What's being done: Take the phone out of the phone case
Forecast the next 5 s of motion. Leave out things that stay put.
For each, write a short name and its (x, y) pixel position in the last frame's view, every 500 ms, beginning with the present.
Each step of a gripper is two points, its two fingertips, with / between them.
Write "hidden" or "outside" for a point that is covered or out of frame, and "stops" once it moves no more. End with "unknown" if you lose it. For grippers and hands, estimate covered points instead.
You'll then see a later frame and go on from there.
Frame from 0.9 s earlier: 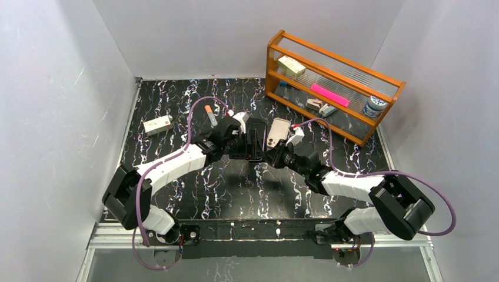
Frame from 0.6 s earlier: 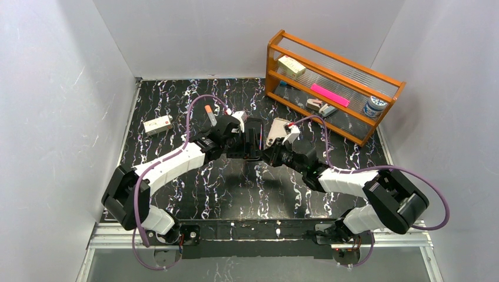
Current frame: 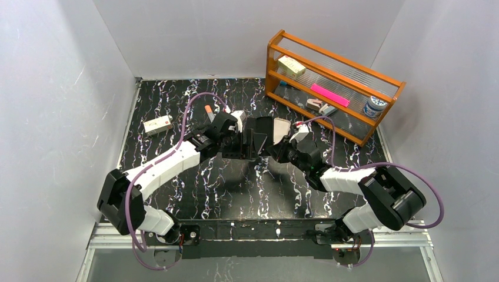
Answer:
dark phone with glossy screen: (257, 142) (252, 156) (245, 180) (244, 183) (244, 183) (244, 183) (244, 183) (244, 183) (244, 183) (248, 173) (253, 163)
black phone case: (264, 135) (278, 131) (300, 134) (292, 149) (280, 165) (277, 169) (274, 167) stops
robot's left gripper: (243, 156)/(257, 156) (237, 158)/(250, 157) (236, 149)/(237, 149) (224, 162)/(245, 162) (228, 174)/(249, 176) (229, 175)/(250, 177) (230, 177)/(251, 179) (231, 181)/(252, 185) (235, 181)/(256, 185) (245, 168)/(260, 171) (242, 159)/(262, 162)
robot's right gripper: (268, 148)/(270, 148) (278, 142)/(280, 143) (302, 143)/(304, 144) (298, 157)/(300, 158) (283, 177)/(284, 178) (279, 180)/(281, 181) (272, 171)/(279, 177) (269, 168)/(282, 178) (274, 172)/(289, 181) (288, 171)/(307, 179) (294, 165)/(313, 171)

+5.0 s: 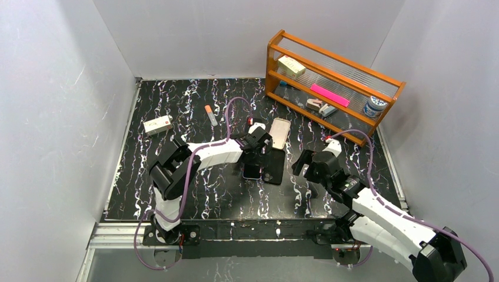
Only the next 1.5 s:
robot's left gripper: (243, 159)/(262, 162) (228, 149)/(249, 149) (179, 130)/(202, 126) (152, 139)/(176, 133)
robot's right gripper: (294, 165)/(313, 172) (308, 150)/(330, 155) (339, 142)/(364, 147) (348, 145)/(373, 152)

